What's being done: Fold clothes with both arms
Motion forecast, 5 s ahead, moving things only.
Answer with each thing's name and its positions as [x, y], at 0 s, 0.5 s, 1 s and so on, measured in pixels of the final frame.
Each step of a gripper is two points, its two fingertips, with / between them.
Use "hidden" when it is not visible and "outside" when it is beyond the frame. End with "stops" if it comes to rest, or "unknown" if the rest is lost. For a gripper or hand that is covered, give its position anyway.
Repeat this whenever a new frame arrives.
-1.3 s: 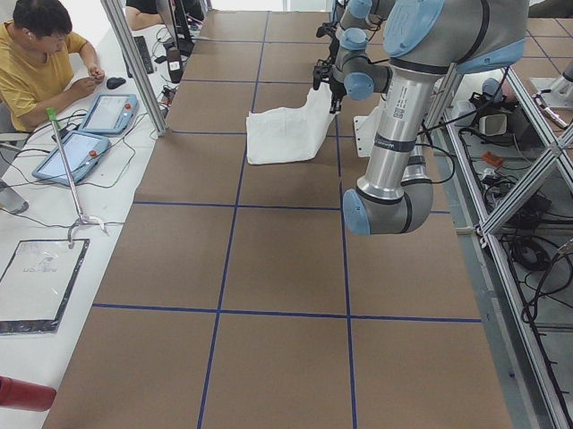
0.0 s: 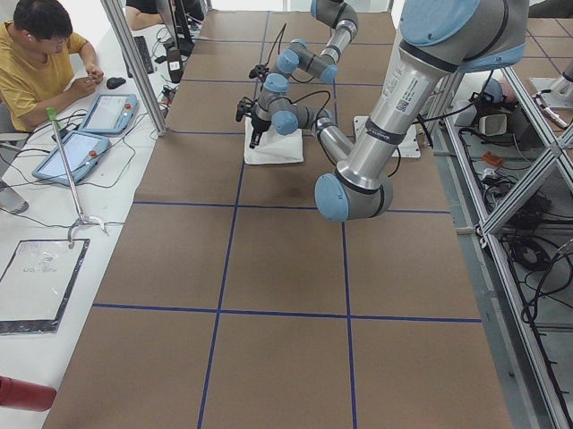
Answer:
robot's left gripper: [252, 147]/[252, 147] [246, 153]/[251, 142] [258, 155]/[265, 141] [251, 161]/[256, 147] [212, 169]/[216, 155] [201, 171]/[209, 157] [203, 171]/[211, 157] [205, 169]/[214, 155] [208, 166]/[216, 152] [218, 163]/[227, 148] [241, 160]/[254, 146]
robot's right gripper: [255, 111]/[257, 110] [247, 107]/[255, 101] [249, 98]/[258, 89] [251, 97]/[260, 88] [255, 102]/[264, 93] [267, 114]/[276, 106] [277, 122]/[287, 112] [259, 126]/[269, 115] [223, 112]/[234, 103] [219, 103]/[229, 93] [243, 60]/[246, 50]

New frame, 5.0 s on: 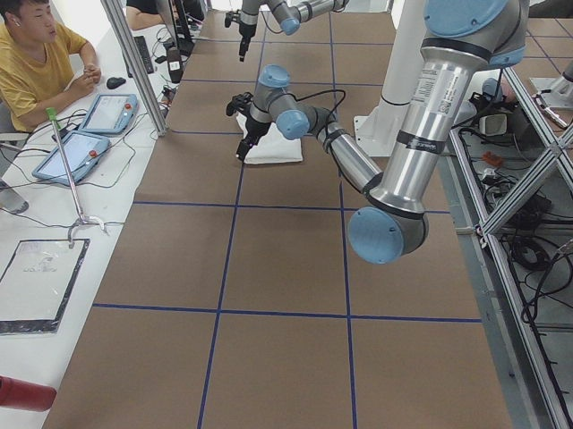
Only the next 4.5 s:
robot's left gripper: [241, 161]/[255, 147] [245, 203]/[259, 183] [243, 242]/[256, 219] [265, 295]/[274, 265] [276, 306]/[285, 275] [275, 306]/[284, 275] [277, 309]/[285, 277] [283, 314]/[290, 281] [287, 316]/[293, 284] [288, 317]/[295, 285]
robot's right gripper: [244, 57]/[247, 47] [270, 19]/[268, 10] [295, 8]/outside [299, 7]/outside stops

